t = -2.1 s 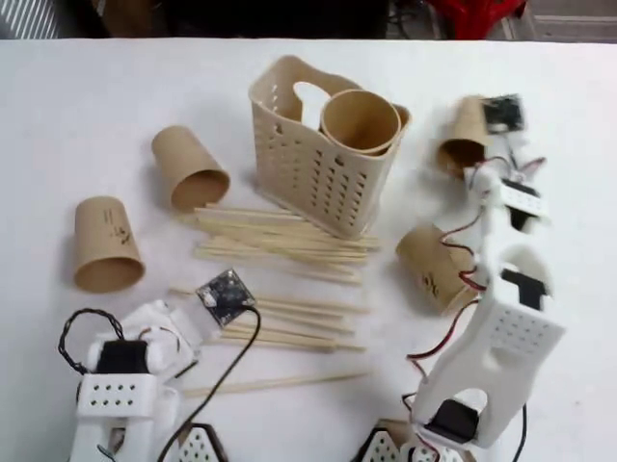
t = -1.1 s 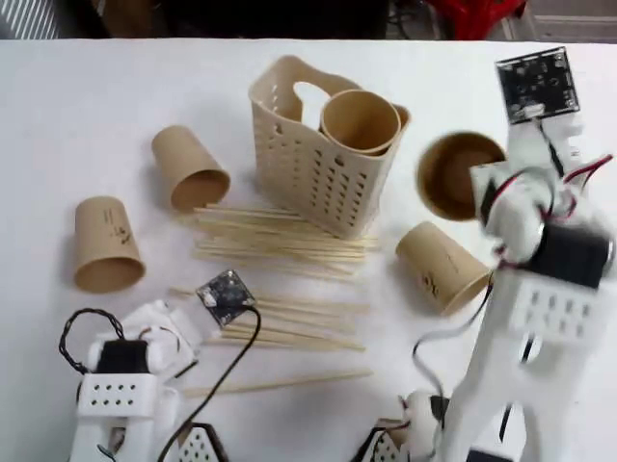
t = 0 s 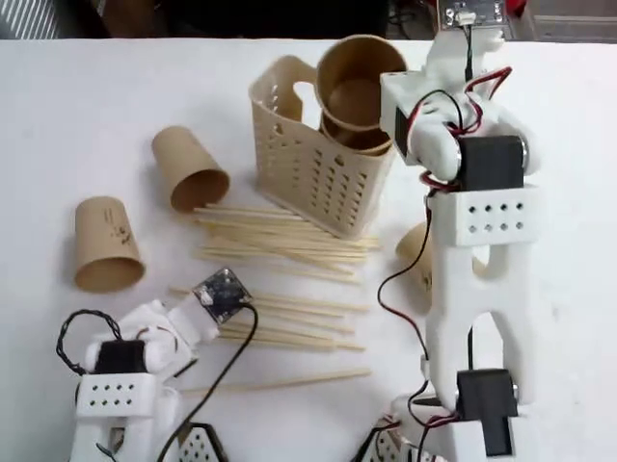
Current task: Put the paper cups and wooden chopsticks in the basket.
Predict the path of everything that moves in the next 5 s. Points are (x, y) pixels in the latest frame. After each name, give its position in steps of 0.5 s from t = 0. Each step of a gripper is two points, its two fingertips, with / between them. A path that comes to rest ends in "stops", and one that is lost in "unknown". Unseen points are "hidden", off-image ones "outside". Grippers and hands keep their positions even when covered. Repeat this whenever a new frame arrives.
brown paper cup: (362, 90) (359, 121) (359, 122) stops
brown paper cup: (443, 269) (443, 269) (443, 269) (443, 269) (443, 269) (443, 266) (446, 258) (446, 257) (446, 255) (432, 233) (428, 227)
right gripper: (395, 93)/(408, 92) (393, 107)/(410, 106) (405, 118)/(433, 117) (427, 143)/(456, 141) (448, 168)/(478, 164) (458, 237)/(492, 231) (455, 273)/(498, 265) (452, 282)/(496, 273) (446, 290)/(465, 287) (458, 292)/(471, 291) (503, 282)/(516, 283)

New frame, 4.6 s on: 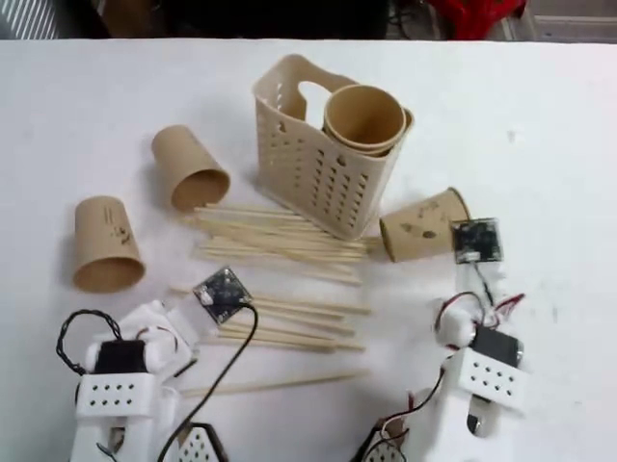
brown paper cup: (428, 227) (428, 227) (428, 227) (428, 227) (428, 227) (428, 227) (428, 228) (470, 224) (475, 227) (479, 226) (499, 223)
right gripper: (461, 292)/(474, 291) (514, 280)/(527, 282) (524, 239)/(537, 241) (496, 192)/(508, 193) (500, 195)/(511, 197) (491, 191)/(503, 191) (464, 200)/(475, 200) (507, 219)/(519, 220) (513, 187)/(524, 189) (470, 182)/(482, 182) (518, 197)/(531, 196)

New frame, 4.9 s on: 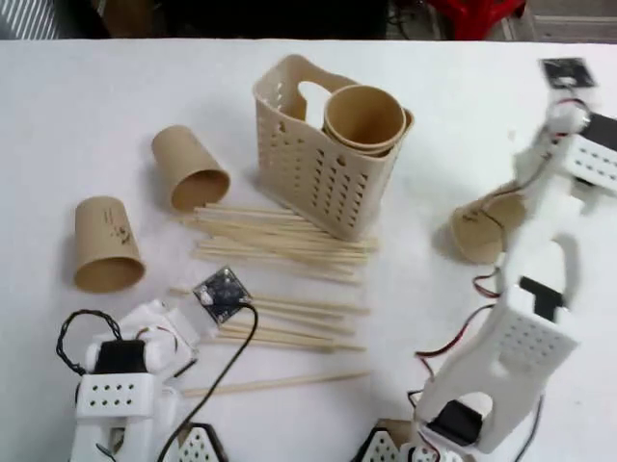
brown paper cup: (495, 222) (514, 227) (534, 231) (553, 235) (549, 241) (538, 243) (478, 123) (378, 42) (373, 75) (379, 102) (364, 116)
right gripper: (519, 195)/(530, 196) (513, 205)/(534, 197) (508, 214)/(537, 197) (502, 223)/(541, 197) (517, 232)/(534, 216) (524, 227)/(534, 217) (501, 127)/(513, 126) (416, 57)/(430, 58) (404, 85)/(416, 87) (399, 101)/(415, 102) (392, 101)/(413, 102)

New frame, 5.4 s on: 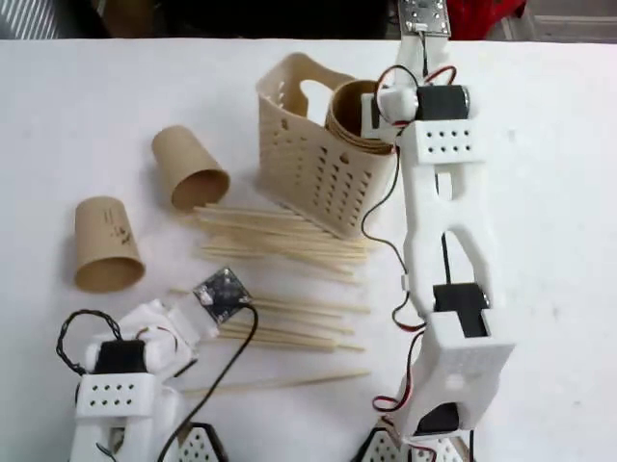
brown paper cup: (107, 245) (107, 245) (107, 245) (107, 245) (107, 245) (107, 245) (107, 245) (107, 245) (106, 245) (103, 240) (93, 226)
left gripper: (187, 339)/(181, 334) (155, 311)/(148, 306) (123, 284)/(115, 277) (115, 285)/(91, 269) (107, 287)/(67, 260) (101, 287)/(49, 253) (103, 285)/(54, 253) (106, 284)/(59, 253) (106, 278)/(65, 251) (99, 259)/(72, 243) (83, 232)/(69, 223)
right gripper: (378, 115)/(399, 114) (405, 138)/(428, 136) (433, 162)/(457, 159) (431, 217)/(451, 214) (429, 272)/(445, 269) (428, 317)/(440, 313) stops

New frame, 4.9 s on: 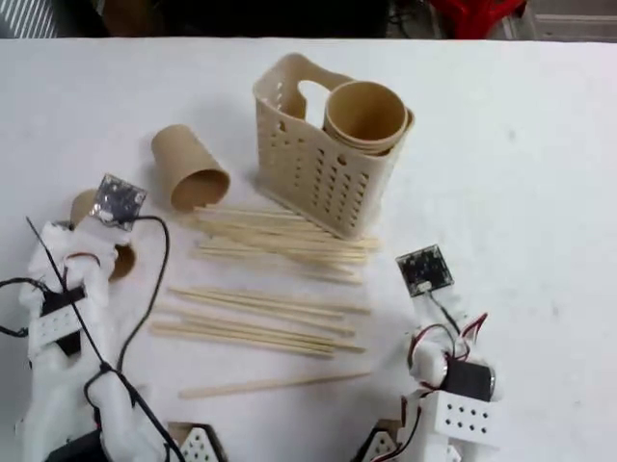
brown paper cup: (100, 237) (66, 183) (271, 114) (313, 119) (354, 124) (375, 113) (378, 103) (375, 105) (371, 109) (366, 113) (364, 115)
left gripper: (93, 244)/(77, 236) (47, 180)/(38, 174) (235, 137)/(226, 128) (281, 133)/(272, 125) (327, 129)/(318, 122) (347, 109)/(338, 102) (351, 95)/(342, 88) (338, 90)/(326, 81) (314, 84)/(296, 71) (289, 78)/(267, 62) (199, 109)/(169, 84)

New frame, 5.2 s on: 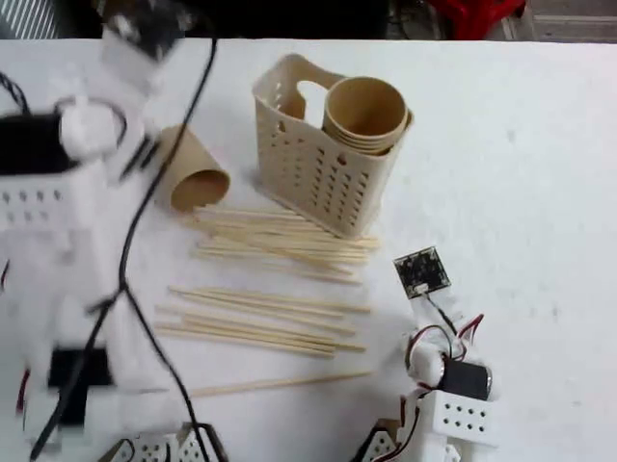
brown paper cup: (190, 169) (190, 169) (190, 168) (186, 166) (176, 157) (254, 140) (332, 123) (371, 100) (382, 103) (381, 99) (377, 90)
left gripper: (145, 132)/(111, 102) (172, 205)/(121, 177) (183, 192)/(140, 167) (174, 174)/(165, 167) (162, 167)/(152, 162) (234, 142)/(225, 135) (307, 117)/(298, 109) (343, 93)/(335, 86) (356, 97)/(347, 89) (354, 89)/(344, 81) (351, 80)/(342, 73)

